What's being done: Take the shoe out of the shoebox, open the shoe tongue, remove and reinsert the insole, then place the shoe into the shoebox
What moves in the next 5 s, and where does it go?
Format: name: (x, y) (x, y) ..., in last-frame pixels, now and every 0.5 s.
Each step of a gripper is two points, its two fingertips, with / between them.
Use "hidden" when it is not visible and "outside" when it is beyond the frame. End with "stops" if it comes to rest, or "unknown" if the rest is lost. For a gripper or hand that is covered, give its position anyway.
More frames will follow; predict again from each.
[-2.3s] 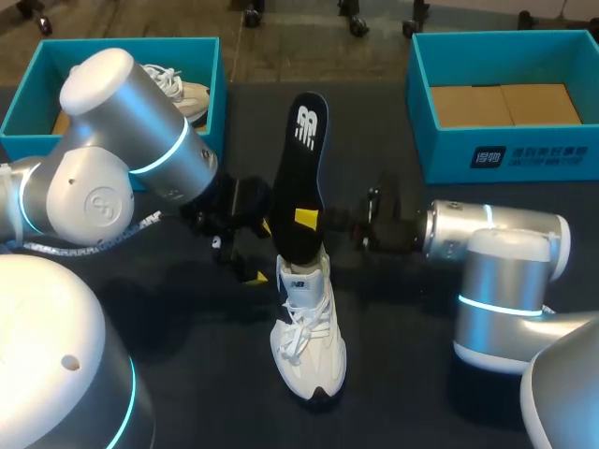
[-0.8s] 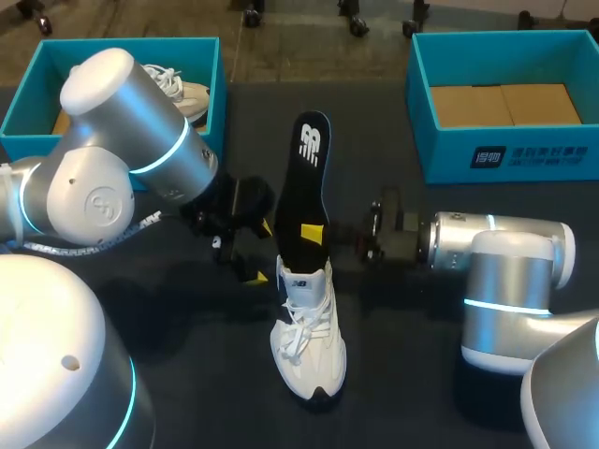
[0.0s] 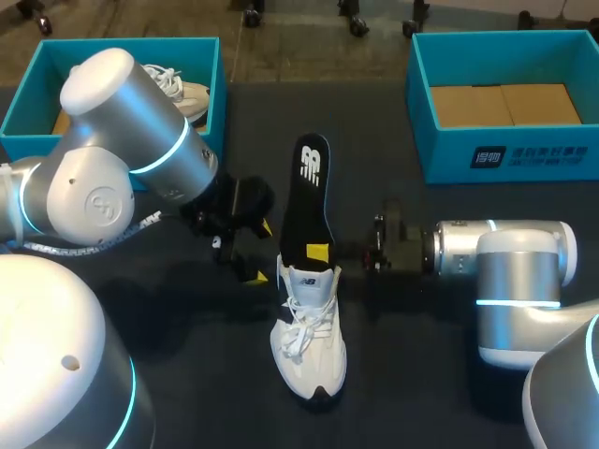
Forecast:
black insole: (307, 221) (305, 225) (301, 224) (302, 224) (303, 230) (304, 244) (305, 247) (305, 255) (307, 268) (305, 272) (305, 273)
robot's right gripper: (307, 252)/(307, 251) (304, 256)/(304, 255) (298, 253)/(300, 248) (295, 233)/(297, 228) (295, 232)/(295, 231) (299, 249)/(299, 249) (296, 247)/(298, 242) (293, 231)/(294, 230) (298, 251)/(298, 251) (295, 253)/(297, 249) (291, 237)/(291, 236)

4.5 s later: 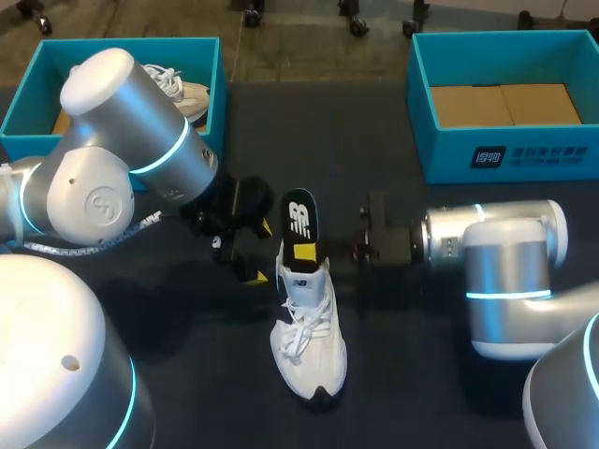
black insole: (305, 272) (305, 273) (305, 282) (305, 291) (306, 298) (306, 305) (307, 310) (307, 312) stops
robot's right gripper: (295, 253)/(297, 249) (291, 237)/(291, 236) (292, 256)/(292, 256) (287, 257)/(290, 254) (288, 241)/(289, 240) (290, 258)/(290, 258) (285, 248)/(290, 245) (290, 245)/(291, 245) (289, 261)/(289, 261) (286, 251)/(292, 249) (294, 248)/(294, 248)

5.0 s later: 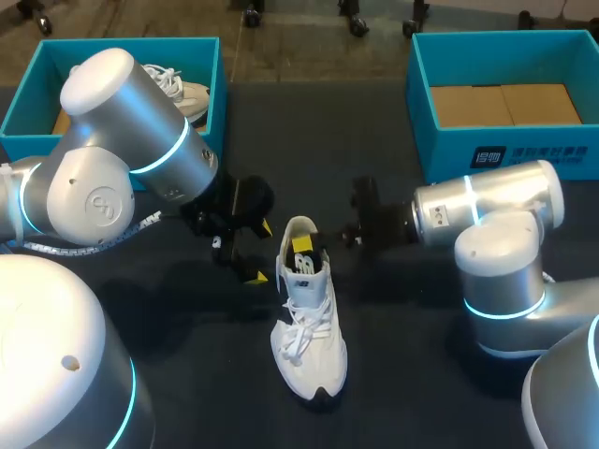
robot's left gripper: (266, 239)/(263, 280) (266, 239)/(263, 280) (262, 238)/(257, 278) (239, 222)/(224, 261) (216, 193)/(188, 230) (214, 190)/(185, 226) (191, 165)/(154, 198) (187, 153)/(149, 185) (162, 136)/(125, 167) (161, 134)/(125, 165) (161, 132)/(123, 162)
robot's right gripper: (294, 248)/(294, 248) (291, 246)/(295, 244) (305, 234)/(314, 230) (329, 217)/(345, 211) (337, 203)/(357, 199) (348, 194)/(349, 194) (339, 196)/(339, 196) (324, 198)/(324, 198) (303, 231)/(303, 231) (291, 237)/(291, 237) (296, 251)/(296, 251)

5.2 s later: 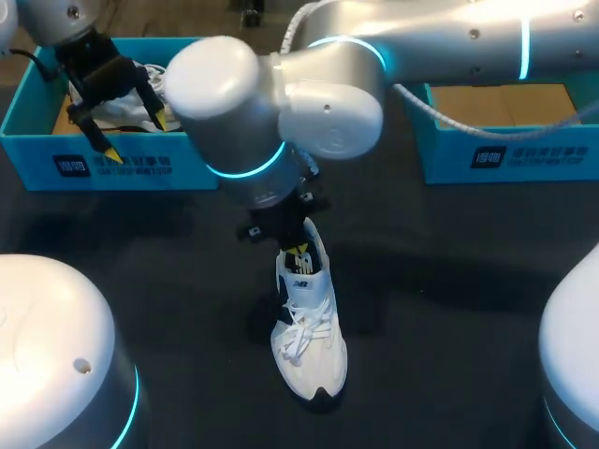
robot's right gripper: (299, 251)/(299, 251) (312, 256)/(312, 256) (313, 260)/(313, 260) (310, 264)/(310, 264) (318, 276)/(318, 276) (312, 279)/(312, 279) (316, 266)/(316, 266) (318, 276)/(318, 276) (305, 275)/(305, 275) (301, 275)/(301, 275) (298, 271)/(298, 271)

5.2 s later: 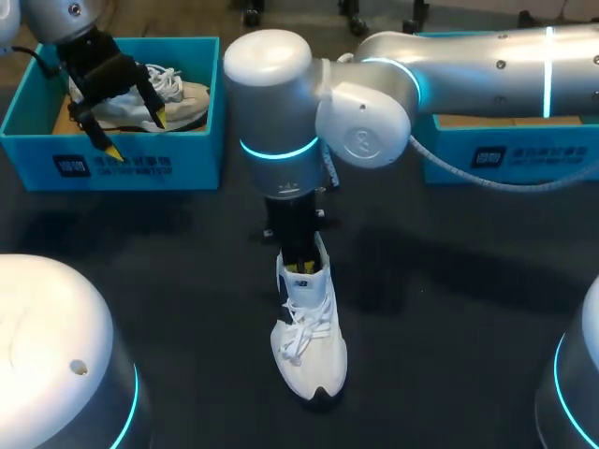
robot's right gripper: (298, 272)/(302, 271) (297, 275)/(320, 272) (280, 283)/(329, 275) (277, 288)/(329, 279) (278, 302)/(333, 295) (279, 319)/(330, 315) (283, 311)/(309, 308) (296, 300)/(315, 297) (302, 287)/(318, 284) (292, 289)/(308, 285) (298, 282)/(312, 279)

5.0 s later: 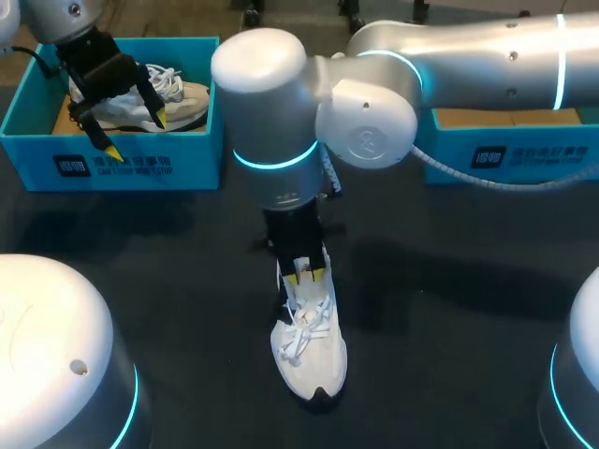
white sneaker: (308, 313) (308, 313) (308, 313) (308, 313) (308, 313) (308, 313) (308, 313) (309, 312) (312, 300) (317, 284) (339, 247)
black insole: hidden (308, 318) (308, 318) (308, 318) (308, 318) (308, 318) (308, 318) (309, 316) (313, 305) (317, 289) (340, 253)
robot's right gripper: (298, 282)/(312, 279) (287, 273)/(302, 268) (292, 248)/(319, 226) (291, 254)/(307, 214) (309, 238)/(299, 200) (307, 239)/(284, 205) (303, 244)/(290, 206) (308, 250)/(300, 213) (303, 244)/(302, 226) (303, 229)/(303, 222) (329, 178)/(329, 171)

